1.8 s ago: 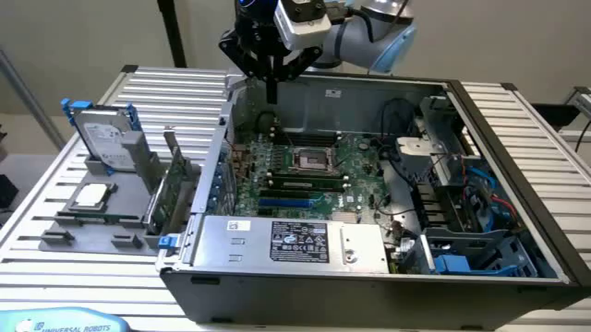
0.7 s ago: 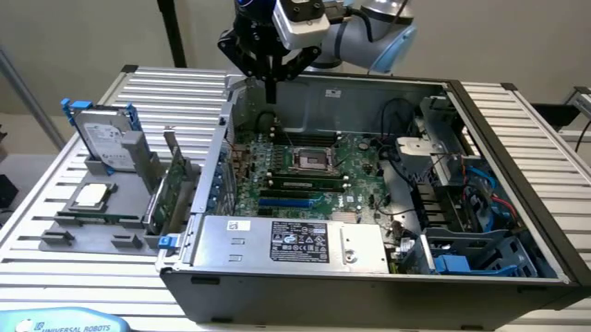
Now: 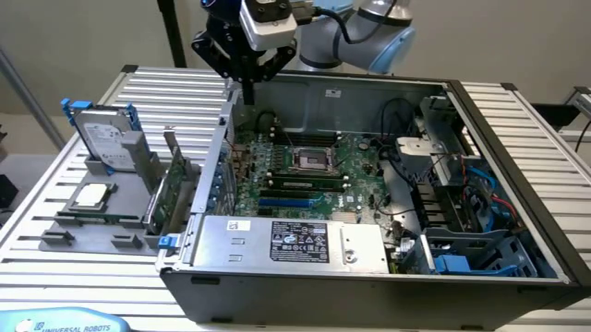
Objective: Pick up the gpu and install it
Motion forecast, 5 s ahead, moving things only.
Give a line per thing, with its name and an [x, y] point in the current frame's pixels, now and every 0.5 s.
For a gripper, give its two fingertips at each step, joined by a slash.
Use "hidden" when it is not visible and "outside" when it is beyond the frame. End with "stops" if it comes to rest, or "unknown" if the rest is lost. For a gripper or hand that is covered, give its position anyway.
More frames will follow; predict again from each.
gripper: [251, 103]/[250, 103] [235, 103]/[234, 103] [218, 104]/[218, 104] [202, 104]/[202, 104] [185, 104]/[185, 104] [169, 106]/[168, 106] [152, 109]/[151, 109] [136, 114]/[136, 114] stops

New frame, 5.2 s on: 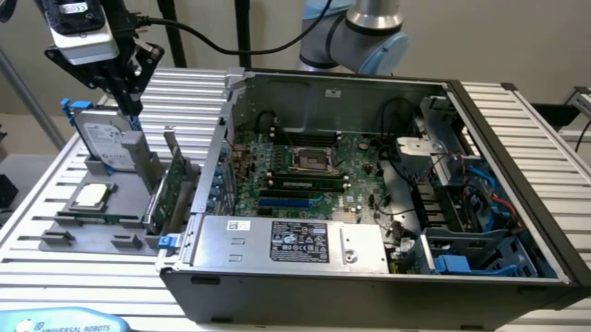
gripper: [137, 114]/[133, 114] [144, 114]/[125, 113] [150, 117]/[120, 115] [152, 122]/[121, 120] [152, 127]/[121, 126] [153, 133]/[122, 132] [153, 141]/[123, 139] [153, 151]/[123, 149] [155, 159]/[125, 157] [159, 163]/[130, 161] [164, 168]/[135, 166]

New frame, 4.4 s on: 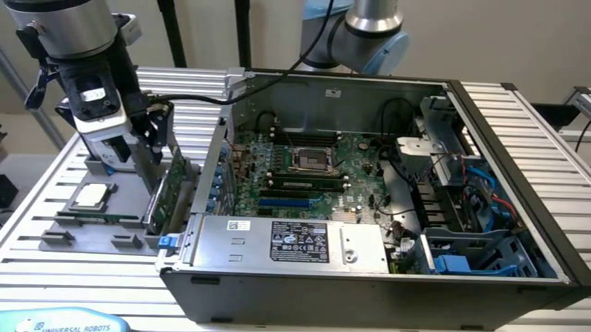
gripper: [158, 162]/[129, 161] [163, 167]/[134, 165] [166, 171]/[137, 169] [168, 175]/[139, 173] [169, 179]/[141, 177] [171, 181]/[144, 179] [172, 183]/[145, 182] [173, 186]/[146, 184] [174, 188]/[148, 186] stops

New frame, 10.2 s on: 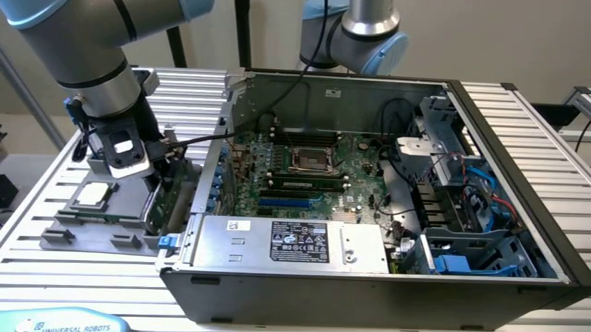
green graphics card: [166, 189] [162, 182] [158, 175] [155, 166] [152, 157] [153, 147] [154, 136] [154, 126] [155, 115] [170, 110] [185, 105]
gripper: [169, 189]/[160, 189] [167, 183]/[157, 182] [163, 174]/[153, 173] [160, 164]/[149, 163] [157, 153]/[146, 153] [154, 141]/[143, 141] [152, 128]/[140, 129] [153, 114]/[140, 115] [163, 100]/[150, 101] [176, 87]/[162, 88] [193, 84]/[179, 84]

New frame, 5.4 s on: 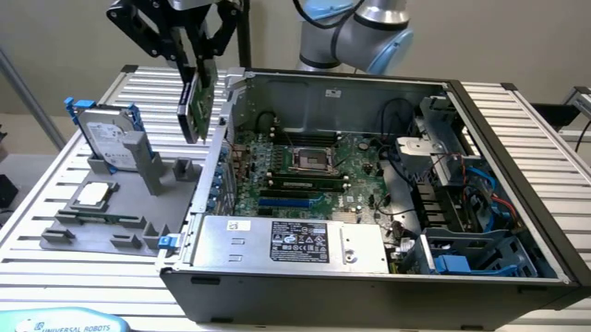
green graphics card: [198, 101] [216, 101] [233, 102] [251, 103] [271, 108] [290, 113] [308, 117] [324, 121] [337, 124] [346, 127] [349, 128]
gripper: [207, 84]/[193, 85] [225, 85]/[211, 85] [243, 86]/[230, 87] [262, 90]/[248, 90] [280, 96]/[267, 96] [297, 101]/[284, 101] [314, 104]/[301, 104] [329, 107]/[316, 107] [342, 110]/[329, 110] [352, 113]/[339, 113] [352, 114]/[340, 114]

